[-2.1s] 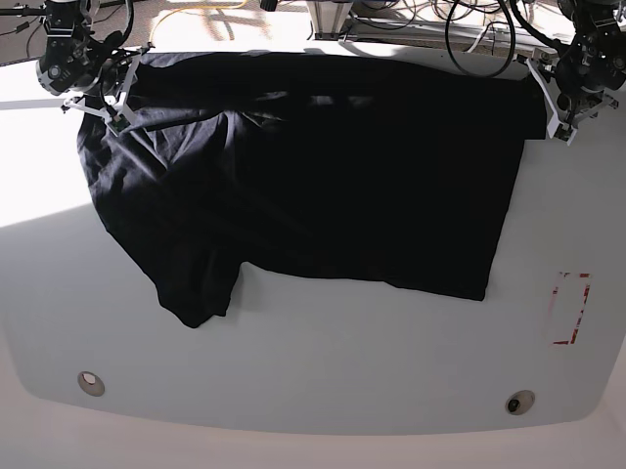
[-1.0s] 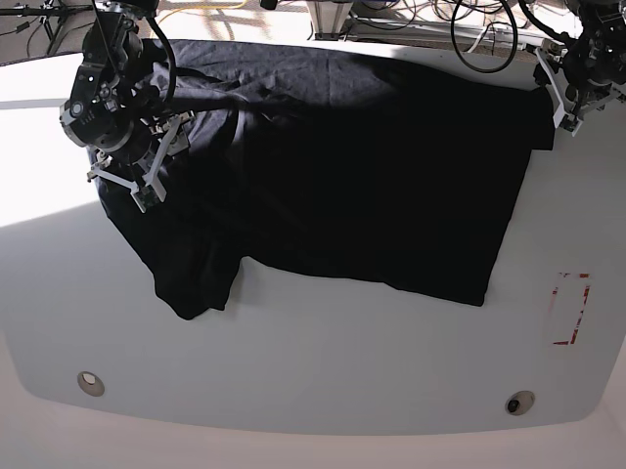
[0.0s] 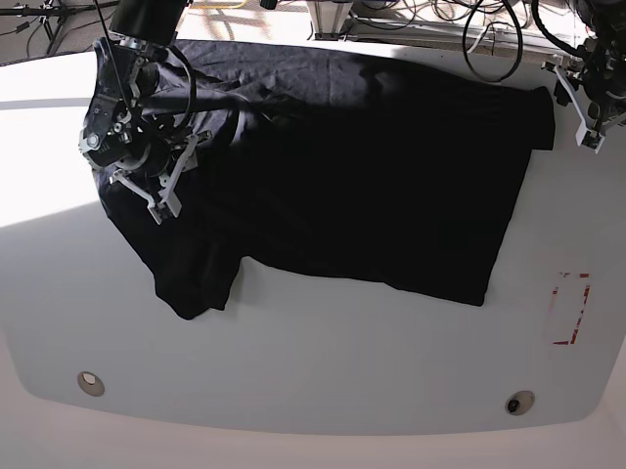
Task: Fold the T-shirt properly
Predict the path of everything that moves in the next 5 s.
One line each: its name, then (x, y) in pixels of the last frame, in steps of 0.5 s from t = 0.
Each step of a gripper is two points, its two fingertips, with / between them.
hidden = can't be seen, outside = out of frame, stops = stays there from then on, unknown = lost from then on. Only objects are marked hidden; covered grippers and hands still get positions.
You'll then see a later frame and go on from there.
black T-shirt: (311, 168) (311, 168) (311, 169) (311, 171) (311, 173) (311, 173) (311, 173) (319, 171) (335, 159) stops
robot's left gripper: (586, 122)/(562, 111) (587, 127)/(563, 116) (587, 127)/(562, 116) (587, 126)/(562, 115) (572, 152)/(547, 142) (522, 182)/(496, 170) (527, 148)/(503, 137) (543, 133)/(519, 123) (564, 128)/(539, 117) (577, 196)/(551, 186) (587, 235)/(559, 226)
robot's right gripper: (200, 173)/(178, 181) (194, 184)/(192, 184) (189, 210)/(186, 211) (190, 222)/(177, 227) (186, 202)/(142, 222) (138, 110)/(103, 115) (147, 96)/(113, 100) (154, 104)/(121, 110) (143, 132)/(107, 141) (132, 221)/(99, 224) (147, 241)/(119, 239)

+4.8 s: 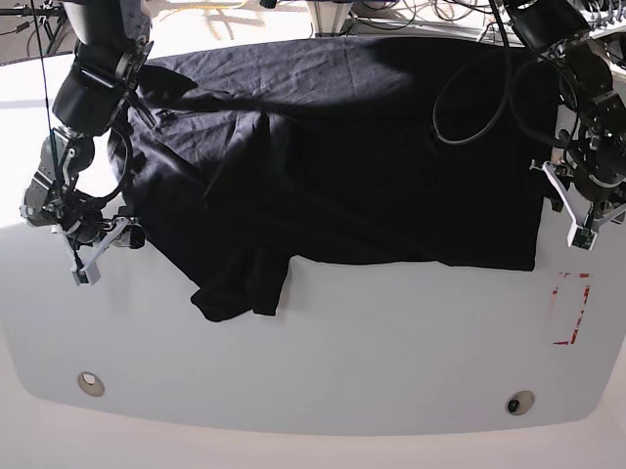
black T-shirt: (335, 159) (335, 159) (335, 159) (335, 159) (335, 159) (334, 160) (333, 162) (334, 172) (335, 170) (335, 149) (335, 131)
robot's left gripper: (585, 227)/(558, 218) (586, 233)/(559, 224) (582, 232)/(555, 224) (577, 258)/(537, 255) (554, 251)/(516, 256) (535, 255)/(498, 255) (499, 258)/(497, 258) (522, 274)/(521, 274) (527, 270)/(525, 270) (525, 220)/(523, 219) (530, 181)/(529, 181)
robot's right gripper: (138, 246)/(109, 247) (172, 245)/(144, 243) (201, 252)/(176, 250) (191, 248)/(189, 247) (190, 247)/(188, 247) (187, 247)/(185, 246) (185, 247)/(183, 247) (168, 259)/(166, 260) (142, 245)/(140, 246) (132, 208)/(130, 209) (140, 163)/(137, 164)

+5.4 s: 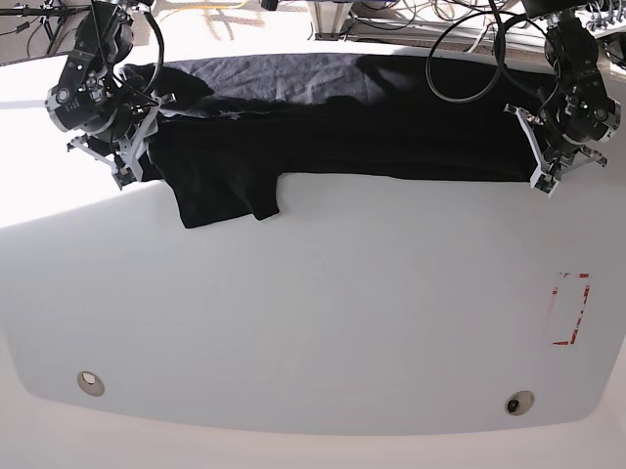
robot's left gripper: (537, 164)/(534, 163) (560, 194)/(524, 173) (566, 212)/(529, 191) (565, 213)/(528, 192) (564, 212)/(527, 191) (564, 210)/(527, 190) (563, 209)/(527, 188) (562, 203)/(526, 183) (556, 203)/(520, 182) (554, 203)/(519, 182) (545, 191)/(509, 169)
robot's right gripper: (153, 140)/(130, 148) (176, 190)/(129, 203) (187, 206)/(144, 216) (209, 210)/(171, 215) (226, 208)/(188, 212) (233, 200)/(220, 203) (220, 206)/(219, 206) (238, 162)/(237, 163) (288, 102)/(284, 108) (291, 73)/(280, 92) (234, 110)/(221, 123)

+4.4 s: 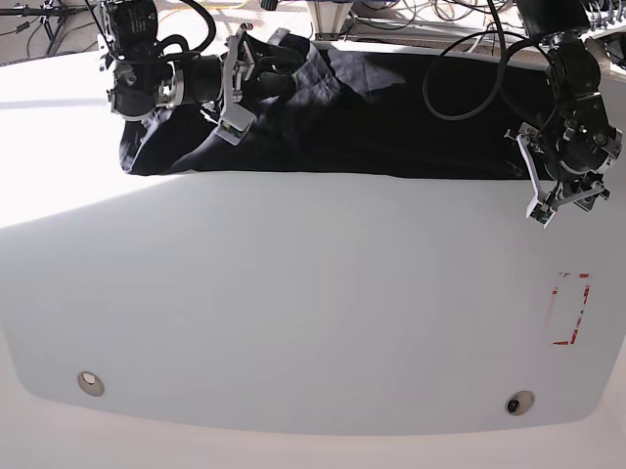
black T-shirt: (340, 114) (340, 114) (340, 114) (335, 129) (322, 155) (314, 158) (314, 158) (314, 158) (314, 158) (312, 159) (304, 160)
robot's left gripper: (554, 203)/(519, 182) (552, 199)/(516, 176) (558, 133)/(545, 127) (529, 148)/(520, 143) (519, 185)/(509, 180) (561, 216)/(520, 199) (572, 195)/(535, 193) (562, 184)/(531, 185) (529, 189)/(497, 185) (514, 183)/(504, 182) (498, 194)/(495, 193)
robot's right gripper: (301, 67)/(290, 86) (250, 102)/(236, 119) (205, 115)/(204, 116) (192, 135)/(191, 136) (163, 162)/(161, 163) (154, 159)/(153, 160) (159, 159)/(158, 160) stops

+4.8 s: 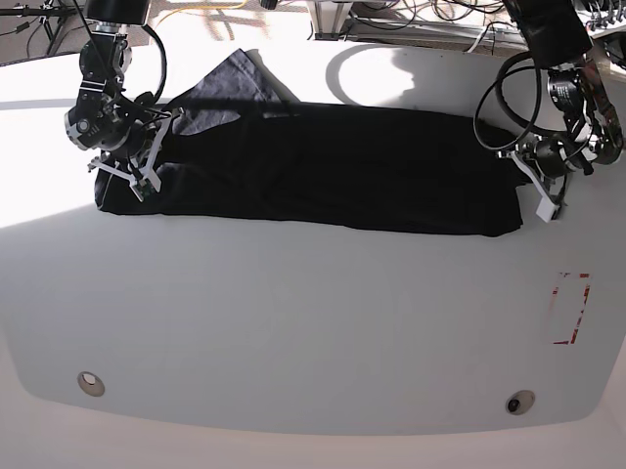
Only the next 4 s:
black T-shirt: (310, 160) (296, 159) (282, 158) (269, 158) stops
robot's left gripper: (502, 189)/(499, 189) (474, 203)/(471, 201) (428, 201)/(424, 198) (373, 209)/(370, 206) (348, 199)/(341, 192) (303, 203)/(283, 175) (414, 246)/(387, 226) (419, 219)/(405, 211) (432, 210)/(422, 203)
robot's right gripper: (160, 159)/(159, 160) (160, 160)/(158, 160) (161, 160)/(159, 161) (160, 160)/(158, 161) (160, 160)/(159, 161) (160, 160)/(159, 161) (160, 160)/(159, 161) (166, 162)/(165, 163) (163, 189)/(161, 190)

